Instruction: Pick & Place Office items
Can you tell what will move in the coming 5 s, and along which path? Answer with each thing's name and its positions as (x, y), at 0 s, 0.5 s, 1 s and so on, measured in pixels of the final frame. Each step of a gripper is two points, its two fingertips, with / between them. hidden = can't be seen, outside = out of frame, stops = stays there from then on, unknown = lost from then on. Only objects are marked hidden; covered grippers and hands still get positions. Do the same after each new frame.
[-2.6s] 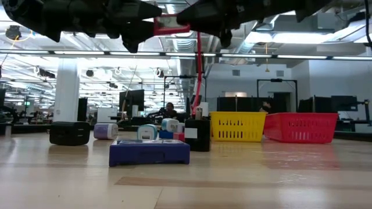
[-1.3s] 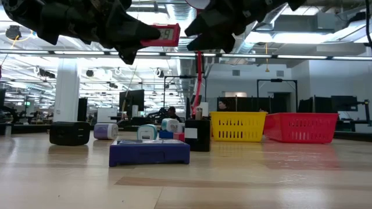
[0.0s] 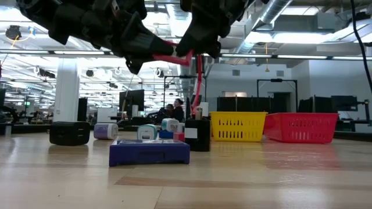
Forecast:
black charger with white label: (197, 135) (197, 135) (197, 135) (197, 135) (197, 135) (197, 135) (197, 135) (197, 135) (197, 135) (197, 134) (218, 126)
robot's left gripper: (173, 55)/(172, 51) (168, 60)/(166, 50) (164, 59)/(159, 47) (165, 57)/(160, 46) (165, 58)/(160, 47) (164, 60)/(159, 49) (159, 70)/(153, 59) (157, 76)/(149, 65) stops
robot's right gripper: (178, 53)/(179, 56) (194, 59)/(194, 61) (232, 99)/(232, 99) (234, 123)/(234, 123) (235, 130)/(235, 130) (234, 121)/(234, 121) (224, 77)/(222, 82) (207, 72)/(202, 82) (195, 112)/(195, 117) (194, 127)/(196, 129) (201, 117)/(200, 120)

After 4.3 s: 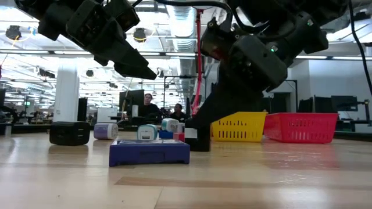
black charger with white label: (197, 135) (197, 134) (249, 114) (281, 102) hidden hidden hidden hidden hidden hidden hidden
robot's left gripper: (156, 77)/(147, 66) (156, 77)/(147, 66) (156, 77)/(148, 66) (156, 76)/(148, 66) (156, 76)/(148, 66) (156, 76)/(148, 66) (152, 75)/(139, 58) (120, 96)/(94, 81) (87, 121)/(57, 113) (78, 123)/(51, 114) (80, 122)/(55, 119)
robot's right gripper: (192, 125)/(193, 127) (195, 127)/(196, 128) (256, 77)/(253, 81) (285, 101)/(286, 103) (287, 124)/(289, 124) (283, 126)/(287, 126) (273, 85)/(274, 90) (267, 76)/(267, 81) (266, 84)/(267, 88) (264, 83)/(265, 88) (260, 84)/(262, 88)

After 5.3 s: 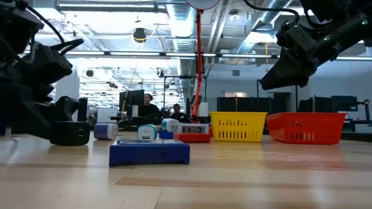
rounded black charger: (70, 134) (77, 130) (108, 109) (160, 88) (184, 106) (193, 109) (184, 125) (183, 134) (189, 134) (195, 135) (195, 135)
robot's left gripper: (77, 138)/(54, 138) (79, 140)/(62, 140) (113, 118)/(101, 115) (162, 92)/(150, 93) (189, 101)/(174, 109) (205, 101)/(185, 111) (197, 119)/(176, 126) (199, 124)/(176, 133) (210, 116)/(179, 131) (187, 47)/(155, 53) (145, 12)/outside
robot's right gripper: (260, 84)/(262, 88) (261, 84)/(262, 88) (261, 84)/(262, 88) (266, 89)/(267, 92) (267, 91)/(268, 94) (267, 91)/(268, 94) (267, 91)/(268, 94) (267, 91)/(268, 94) (267, 91)/(268, 94) (253, 53)/(252, 58) (240, 14)/(236, 34)

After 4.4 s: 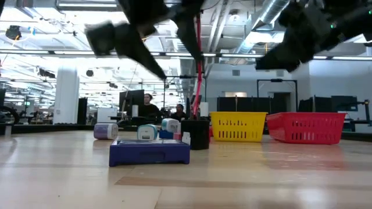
rounded black charger: (195, 135) (195, 135) (195, 135) (195, 135) (195, 135) (195, 135) (195, 135) (193, 134) (256, 87) (295, 103) (319, 113)
robot's left gripper: (198, 61)/(166, 78) (151, 17)/(120, 1) (133, 29)/(111, 9) (134, 36)/(112, 18) (133, 39)/(111, 22) (133, 40)/(111, 22) (133, 40)/(110, 22) (133, 40)/(111, 22) (131, 45)/(109, 28) (133, 45)/(110, 31) (134, 47)/(114, 33)
robot's right gripper: (256, 64)/(255, 69) (249, 26)/(244, 41) (205, 61)/(198, 69) (192, 105)/(183, 111) (195, 123)/(186, 126) (194, 124)/(186, 125) (196, 141)/(188, 140) (192, 138)/(186, 137) (256, 89)/(249, 94) (298, 97)/(298, 101) (314, 120)/(315, 121)

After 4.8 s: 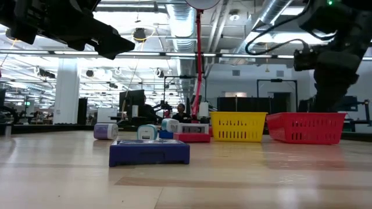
purple and white charger: (106, 131) (106, 131) (106, 131) (106, 131) (106, 131) (106, 131) (106, 131) (106, 131) (123, 119) (151, 100) (173, 83)
red plastic basket: (306, 128) (312, 128) (318, 128) (324, 128) stops
robot's left gripper: (134, 46)/(114, 33) (134, 47)/(114, 33) (134, 47)/(114, 33) (134, 47)/(114, 33) (126, 83)/(113, 79) (115, 107)/(104, 106) (110, 119)/(101, 119) (115, 130)/(106, 131) (116, 138)/(109, 140) (139, 112)/(133, 108) (195, 75)/(193, 63)
robot's right gripper: (316, 114)/(316, 116) (316, 132)/(316, 131) (316, 138)/(317, 135) (317, 125)/(317, 121) (299, 89)/(300, 91) (282, 45)/(280, 54) (277, 40)/(276, 50) (277, 40)/(276, 50) (277, 40)/(276, 50) (249, 35)/(246, 42) (214, 51)/(207, 52)

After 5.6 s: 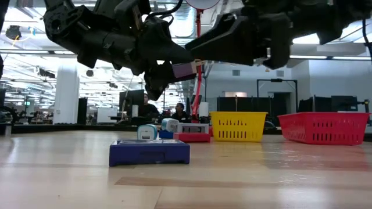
purple and white charger: (185, 69) (201, 66) (218, 62) (257, 79) (311, 109) hidden hidden hidden hidden hidden hidden
robot's left gripper: (196, 74)/(194, 59) (197, 70)/(195, 55) (196, 74)/(194, 56) (199, 79)/(194, 62) (199, 79)/(193, 62) (198, 79)/(193, 62) (198, 80)/(193, 63) (169, 105)/(155, 99) (153, 74)/(144, 66) (162, 98)/(170, 94) (152, 113)/(161, 110)
robot's right gripper: (190, 56)/(186, 51) (183, 67)/(180, 61) (192, 68)/(189, 66) (284, 83)/(282, 85) (316, 112)/(316, 113) (317, 130)/(317, 129) (317, 131)/(317, 129) (310, 98)/(309, 97) (295, 68)/(299, 70) (291, 70)/(295, 71) (292, 70)/(296, 71)

